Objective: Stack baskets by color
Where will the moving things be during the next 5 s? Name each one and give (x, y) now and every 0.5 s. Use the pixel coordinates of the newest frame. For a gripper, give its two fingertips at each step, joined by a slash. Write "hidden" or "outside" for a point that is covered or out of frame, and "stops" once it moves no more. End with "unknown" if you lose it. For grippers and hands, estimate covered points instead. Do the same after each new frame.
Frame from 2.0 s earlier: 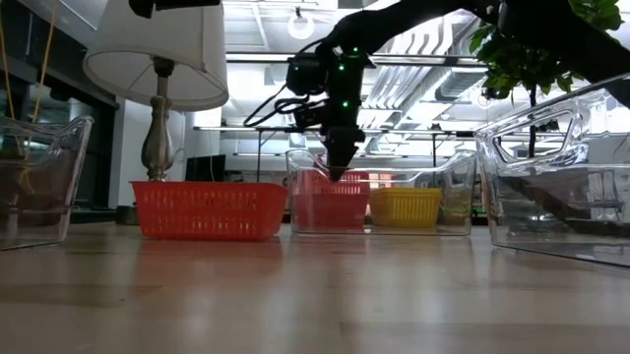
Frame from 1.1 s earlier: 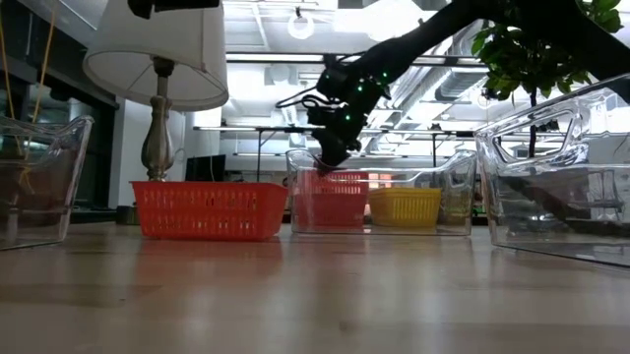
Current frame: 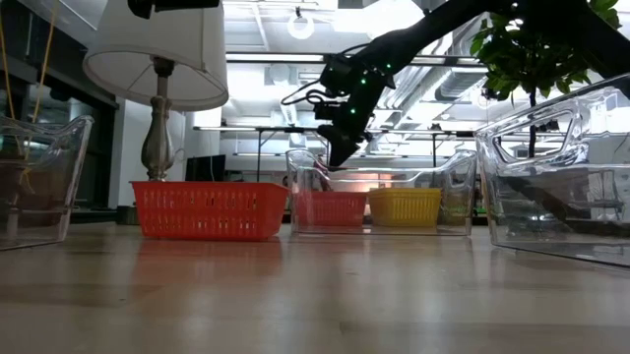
red plastic basket: (210, 210) (210, 210) (210, 210) (210, 210) (210, 210) (210, 210) (210, 210) (210, 210) (208, 210) (218, 189) (291, 81)
robot's left gripper: (219, 0)/outside (219, 1)/outside (218, 3)/outside (220, 0)/outside (249, 13)/(253, 5) (240, 112)/(233, 115) (239, 171)/(229, 177) (238, 188)/(230, 191) (232, 207)/(223, 210) (213, 188)/(213, 188) (282, 50)/(282, 50)
robot's right gripper: (332, 167)/(332, 167) (346, 166)/(346, 166) (352, 117)/(352, 117) (383, 54)/(383, 54) (389, 27)/(389, 27) (389, 29)/(389, 29) (390, 38)/(390, 38) stops

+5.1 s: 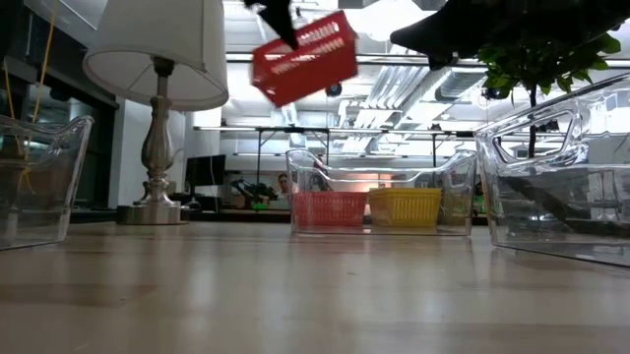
red plastic basket: (306, 59) (337, 130) (336, 157) (325, 167) (315, 173) (317, 170) (317, 172) (316, 180) stops
red plastic basket: (330, 208) (330, 208) (330, 208) (325, 208) (316, 208) stops
red plastic basket: (330, 210) (330, 210) (330, 210) (325, 210) (316, 210) stops
robot's left gripper: (295, 50)/(295, 50) (329, 114)/(329, 114) (331, 141)/(331, 141) (326, 151)/(326, 151) (306, 159)/(306, 159) (311, 155)/(311, 155) (314, 155)/(314, 155) (314, 151)/(313, 155) (331, 137)/(336, 141) (334, 159)/(338, 161) (327, 162)/(327, 162)
robot's right gripper: (391, 39)/(391, 39) (392, 44)/(392, 44) (393, 47)/(393, 47) (393, 47)/(393, 47) (393, 47)/(393, 47) (393, 47)/(393, 47) (393, 47)/(393, 47) (393, 47)/(393, 47) (393, 48)/(393, 48) (394, 52)/(394, 52) (394, 54)/(394, 54)

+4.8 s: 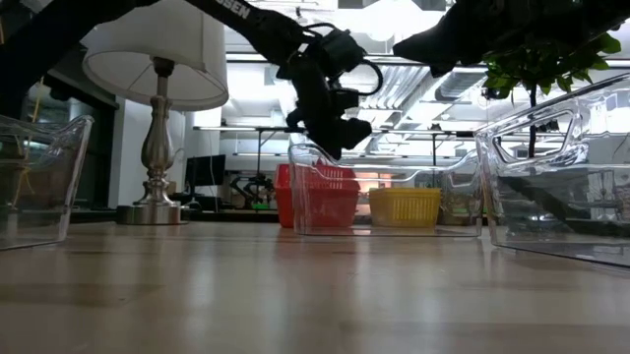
red plastic basket: (316, 184) (316, 186) (316, 205) stops
clear plastic bin: (20, 184) (20, 184) (20, 184) (20, 184) (20, 184) (20, 184) (20, 184) (20, 184) (20, 184) (20, 184) (37, 184)
robot's left gripper: (336, 158)/(336, 158) (326, 164)/(326, 164) (325, 139)/(325, 139) outside (241, 21)/(241, 21) outside outside (35, 81)/outside (57, 134)/(7, 141) (55, 150)/(8, 157) (86, 174)/(59, 178)

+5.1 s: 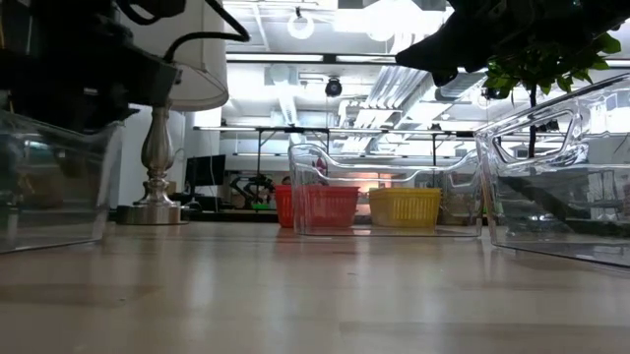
clear plastic bin: (388, 196) (388, 196) (388, 196) (388, 196) (388, 196) (388, 196) (388, 196) (391, 196) (397, 196) stops
clear plastic bin: (41, 184) (152, 170) (225, 113) (288, 56) (350, 51) (389, 75) (391, 80) (401, 98) (399, 96) (398, 115) (401, 150)
robot's left gripper: (93, 175)/(76, 178) (169, 164)/(169, 164) (188, 110)/(188, 110) (217, 38)/(217, 38) (286, 19)/(286, 19) (311, 70)/(311, 70) (294, 81)/(294, 81) (305, 103)/(305, 103) (299, 82)/(299, 82) (303, 87)/(310, 84) (303, 50)/(323, 40)
robot's right gripper: (396, 61)/(396, 61) (397, 63)/(397, 63) (397, 62)/(397, 62) outside outside outside outside outside stops

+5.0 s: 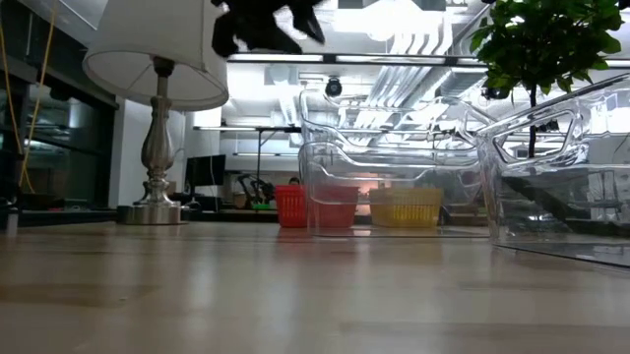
clear plastic bin: (401, 150) (401, 150) (401, 150) (401, 150) (401, 150) (401, 150) (391, 103) (396, 92) (400, 107) (398, 109) (392, 113)
robot's left gripper: (303, 50)/(323, 40) outside outside outside outside outside stops
robot's right gripper: outside outside (403, 80)/(403, 80) (389, 102)/(389, 102) (378, 101)/(381, 96) (380, 133)/(379, 122) (379, 114)/(379, 114) (388, 82)/(388, 82) (383, 130)/(383, 130) (377, 121)/(377, 121) (377, 136)/(377, 136)

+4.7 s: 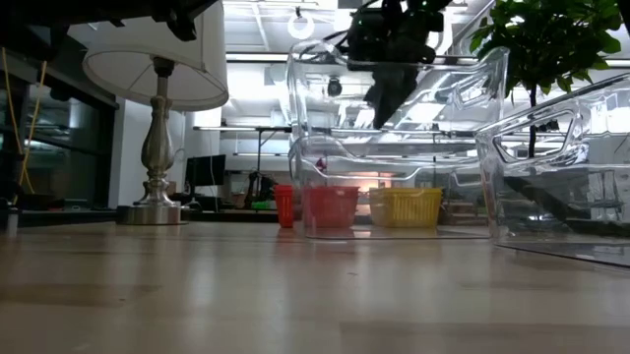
clear plastic bin: (398, 195) (389, 195) (381, 195) stops
clear plastic bin: (397, 106) (389, 118) (381, 129) (378, 149) (380, 169) stops
clear plastic bin: (569, 177) (569, 177) (569, 177) (569, 177) (569, 177) (569, 177) (569, 177) (569, 177) (569, 177) (565, 140) (561, 103)
robot's right gripper: (377, 126)/(377, 126) (371, 138)/(371, 138) (365, 133)/(365, 133) (361, 142)/(360, 148) (382, 135)/(380, 142) (434, 76)/(428, 86) (566, 106)/(555, 116) (575, 163)/(561, 166) (581, 191)/(567, 191) (587, 201)/(582, 202) (598, 158)/(598, 158)

